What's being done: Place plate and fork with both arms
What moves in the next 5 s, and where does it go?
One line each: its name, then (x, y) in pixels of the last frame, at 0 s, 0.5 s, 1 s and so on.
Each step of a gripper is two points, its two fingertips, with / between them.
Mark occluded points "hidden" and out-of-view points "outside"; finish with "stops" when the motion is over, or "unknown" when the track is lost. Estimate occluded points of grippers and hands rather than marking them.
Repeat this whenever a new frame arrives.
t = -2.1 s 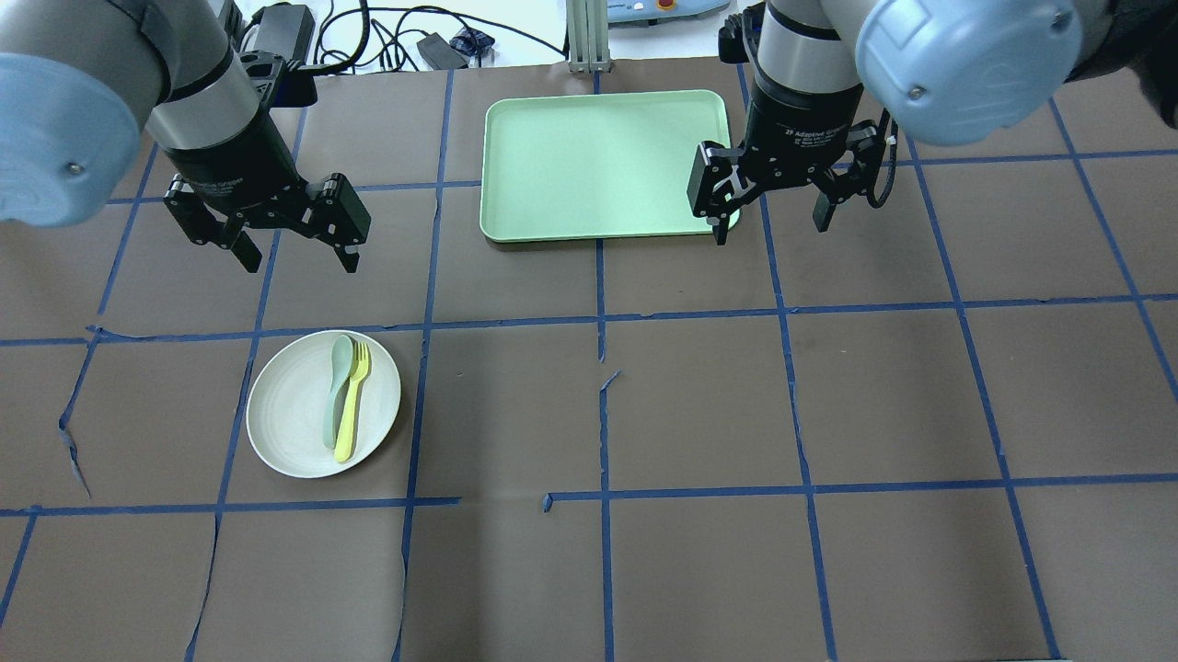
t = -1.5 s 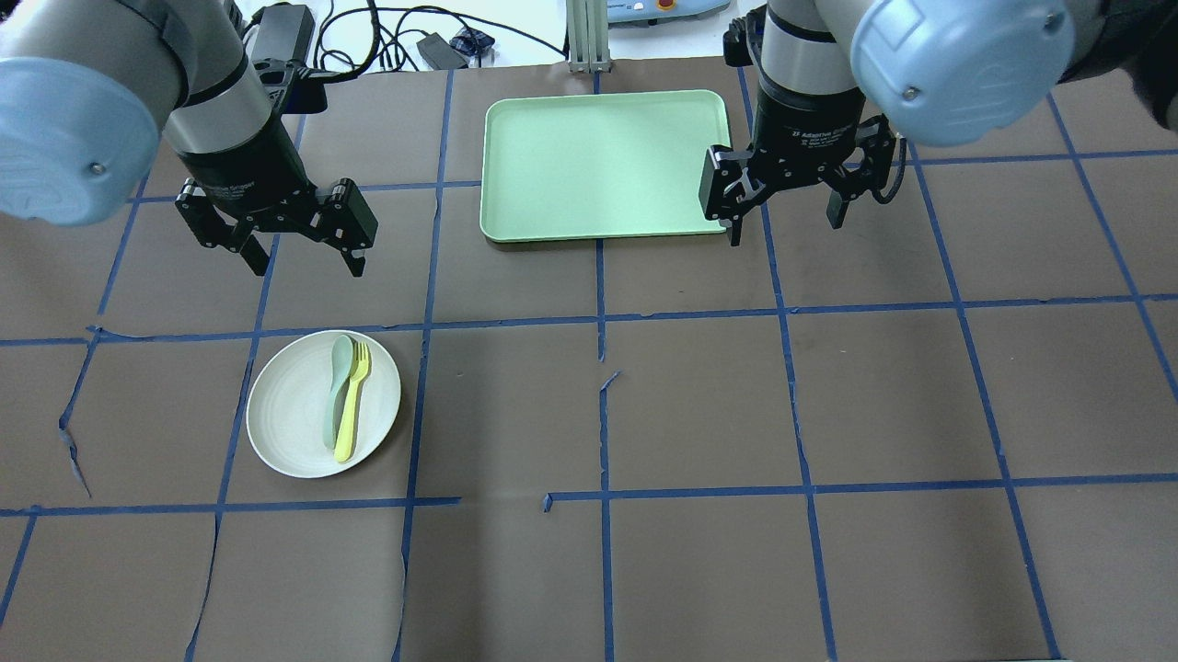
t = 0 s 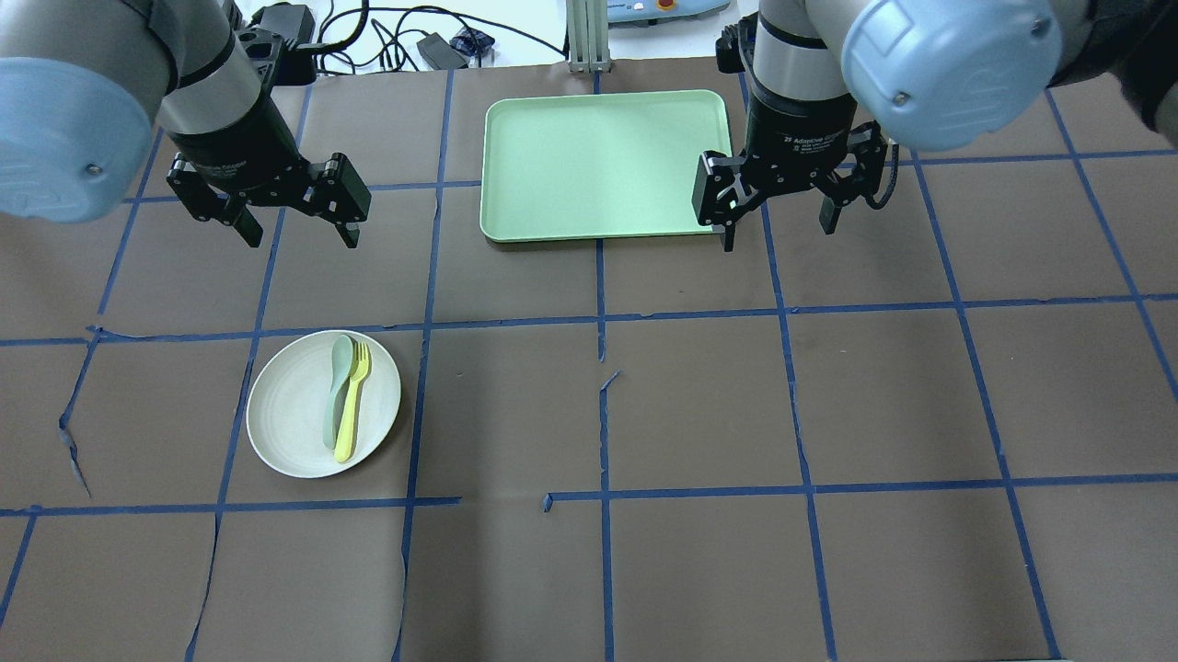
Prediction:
white round plate: (324, 403) (324, 403) (324, 403) (324, 403) (324, 403) (324, 403) (324, 403) (324, 403) (320, 390) (315, 376) (327, 338)
yellow plastic fork: (352, 401) (352, 401) (352, 401) (352, 401) (352, 401) (352, 401) (352, 401) (352, 401) (347, 390) (343, 377) (356, 342)
pale green spoon: (337, 386) (337, 386) (337, 386) (337, 386) (337, 386) (337, 386) (337, 386) (337, 386) (333, 374) (330, 361) (343, 325)
robot's left gripper: (262, 241)/(351, 241) (224, 247)/(312, 243) (155, 295)/(236, 291) (145, 352)/(215, 348) (182, 384)/(242, 380) (208, 404)/(262, 400) (227, 415)/(269, 411) (238, 422)/(275, 419) (258, 417)/(263, 416) (245, 380)/(248, 380) (237, 354)/(240, 353)

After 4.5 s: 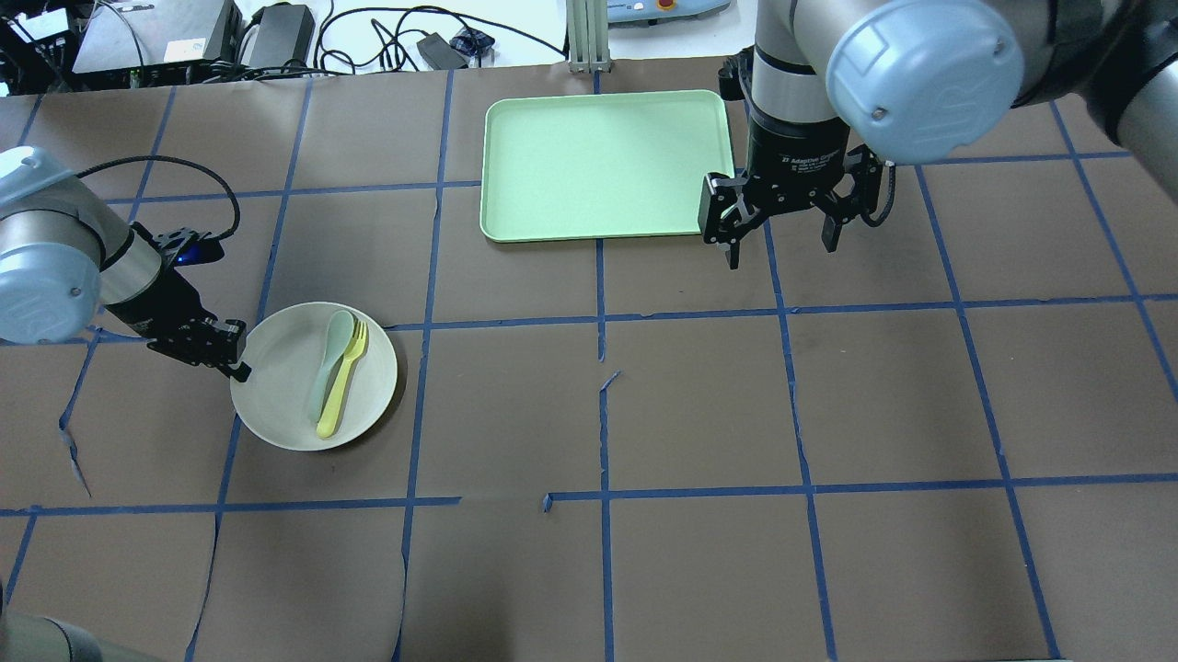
white round plate: (315, 375) (328, 337) (379, 287) (471, 223) (530, 177) (556, 152) (575, 147) (592, 153) (599, 160) stops
yellow plastic fork: (342, 377) (357, 340) (409, 290) (498, 223) (554, 175) (578, 152) (596, 146) (611, 152) (619, 160) stops
pale green spoon: (329, 360) (343, 324) (393, 275) (481, 212) (537, 167) (560, 144) (577, 140) (594, 146) (599, 155) stops
robot's left gripper: (244, 379)/(247, 378) (237, 353)/(240, 352) (302, 295)/(305, 294) (416, 242)/(419, 241) (470, 194)/(473, 193) (500, 182)/(502, 180) (518, 180)/(521, 178) (534, 184)/(536, 182) (540, 188)/(543, 186) (497, 183)/(540, 163) (395, 196)/(458, 186)
robot's right gripper: (736, 261)/(824, 246) (737, 262)/(825, 247) (737, 263)/(825, 248) (736, 264)/(824, 249) (734, 267)/(821, 253) (734, 272)/(822, 257) (733, 272)/(820, 257) (731, 271)/(818, 257) (733, 266)/(820, 251) (725, 248)/(811, 234) (691, 218)/(769, 207)

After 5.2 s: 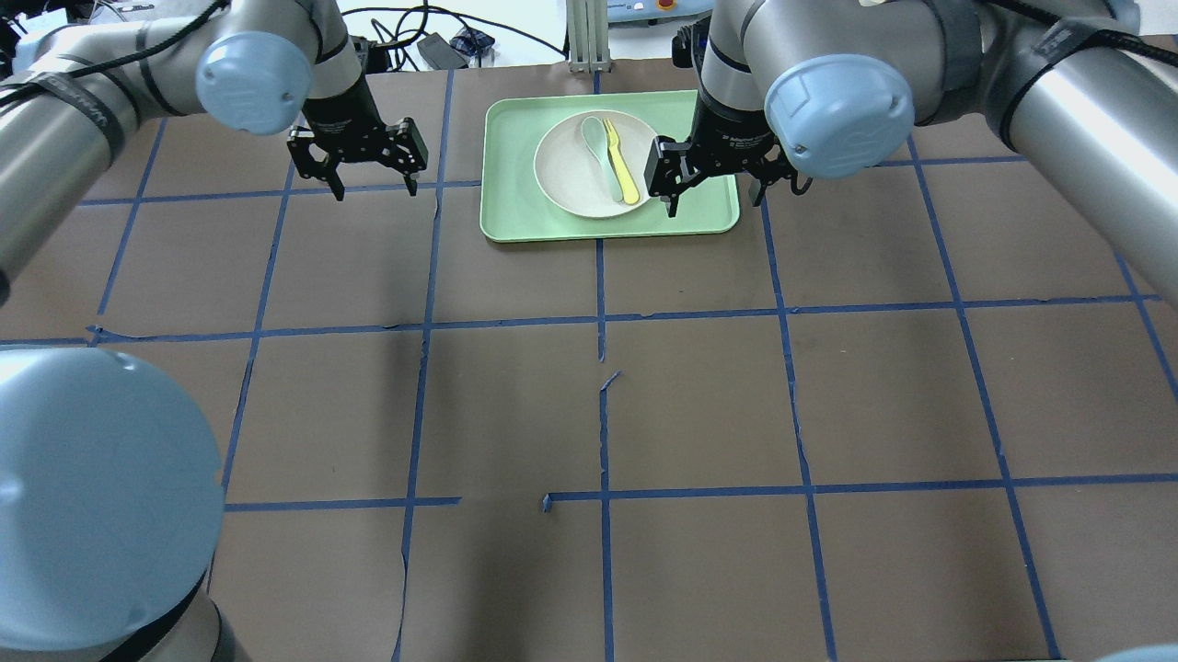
robot's left gripper: (346, 197)/(412, 192) (232, 197)/(310, 202) (222, 216)/(302, 222) (228, 226)/(306, 231) (226, 232)/(305, 236) (225, 232)/(304, 236) (229, 238)/(307, 242) (221, 236)/(297, 240) (203, 234)/(280, 239) stops
robot's right gripper: (674, 209)/(751, 200) (646, 198)/(715, 188) (638, 169)/(686, 159) (631, 151)/(666, 143) (625, 144)/(660, 135) (625, 143)/(650, 137) (618, 151)/(642, 145) (617, 155)/(638, 150) (616, 164)/(638, 158) (609, 168)/(635, 161) (611, 173)/(629, 168)

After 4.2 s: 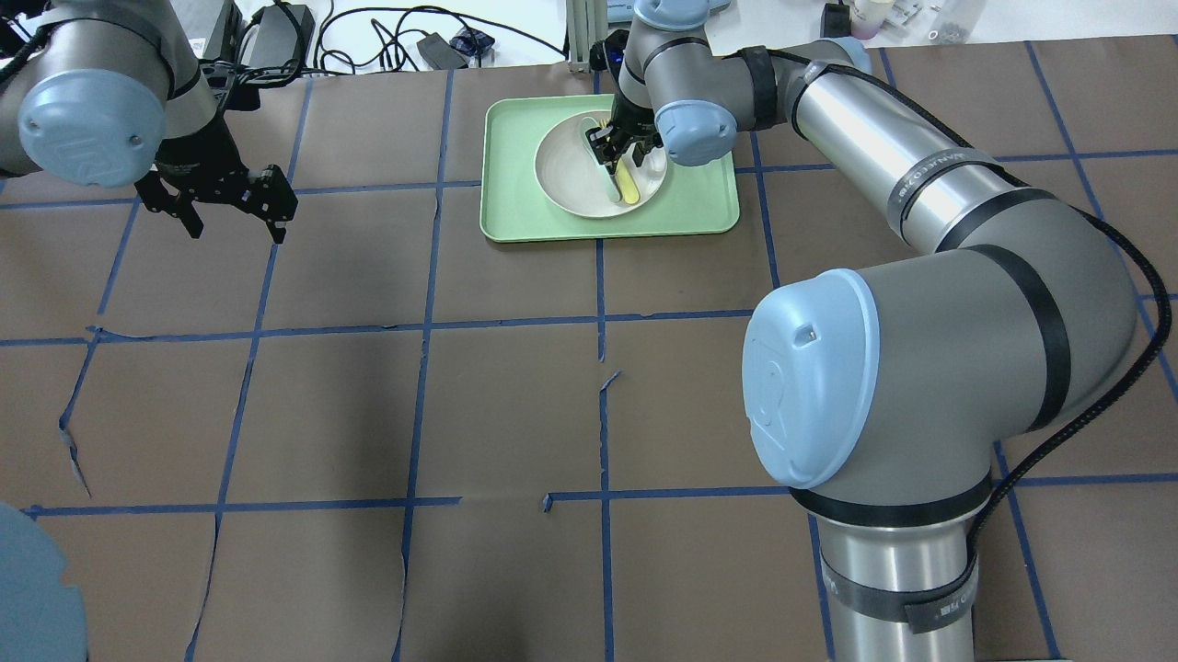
yellow plastic fork: (620, 162) (619, 161) (617, 160) (625, 153) (641, 139) (658, 127) (695, 136) (696, 150) (696, 164) stops
robot's right gripper: (613, 166)/(637, 159) (607, 171)/(633, 163) (613, 174)/(628, 169) (620, 166)/(625, 164) (622, 145)/(628, 144) (665, 136)/(670, 135) (695, 149)/(700, 148) (677, 157)/(682, 157) (680, 165)/(694, 166) (676, 151)/(718, 154) (729, 162)/(797, 158)

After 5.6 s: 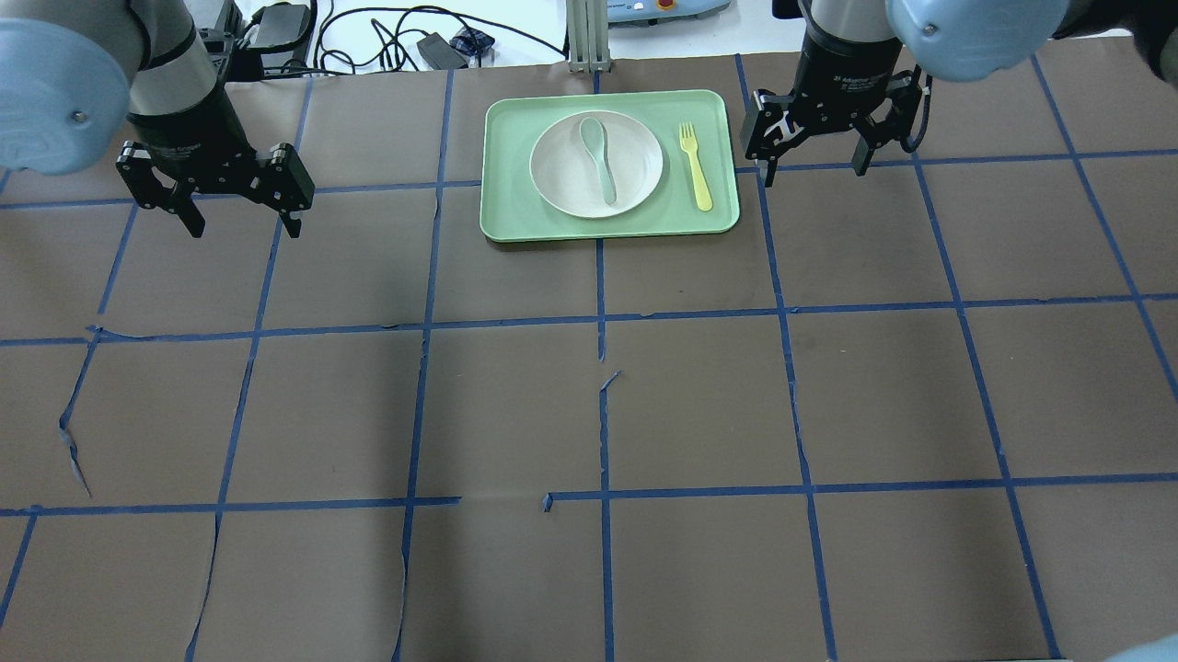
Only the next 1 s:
robot's left gripper: (205, 232)/(294, 232) (212, 231)/(302, 222) (218, 221)/(309, 213)
robot's right gripper: (769, 181)/(853, 171) (753, 200)/(840, 187) (753, 203)/(840, 188)

